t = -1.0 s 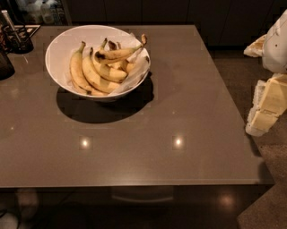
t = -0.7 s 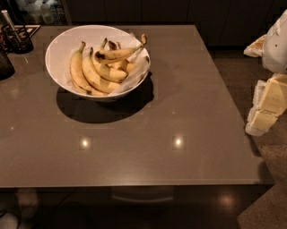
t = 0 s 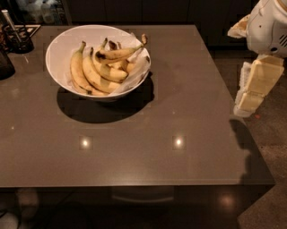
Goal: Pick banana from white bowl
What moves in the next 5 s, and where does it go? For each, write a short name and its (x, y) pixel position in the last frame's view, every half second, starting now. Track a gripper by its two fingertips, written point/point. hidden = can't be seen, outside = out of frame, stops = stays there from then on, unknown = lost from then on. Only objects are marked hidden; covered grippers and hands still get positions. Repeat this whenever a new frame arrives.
robot gripper: (241, 113)/(230, 34) (230, 96)/(212, 19) (218, 90)/(202, 15) (197, 78)/(177, 9) (186, 72)/(165, 7) (173, 70)/(150, 8) (158, 67)/(135, 12) (143, 63)/(119, 16) (127, 59)/(103, 20) (122, 56)/(103, 26) (118, 53)/(103, 32)

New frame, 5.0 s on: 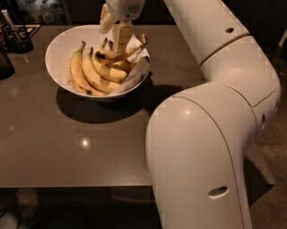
yellow banana with long stem: (119, 53) (119, 53) (119, 53) (118, 53) (117, 53) (116, 52) (115, 51) (113, 49) (111, 47) (116, 51) (120, 61)
robot gripper: (118, 53)/(103, 32) (119, 57)/(103, 35) (122, 63)/(104, 38) (120, 60)/(107, 46) (120, 59)/(111, 48) (119, 58)/(111, 48) (118, 57)/(110, 47) (116, 55)/(109, 45) (114, 54)/(107, 44) (118, 59)/(113, 47) (122, 69)/(117, 56)

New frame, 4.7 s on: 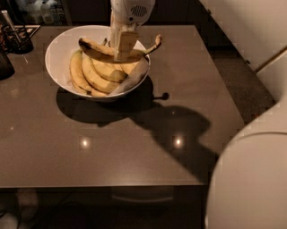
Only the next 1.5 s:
yellow banana with long stem: (117, 52) (122, 65) (124, 69) (126, 69)
robot gripper: (120, 60)/(114, 48) (123, 73)/(119, 59) (126, 78)/(122, 63) (128, 79)/(124, 64)

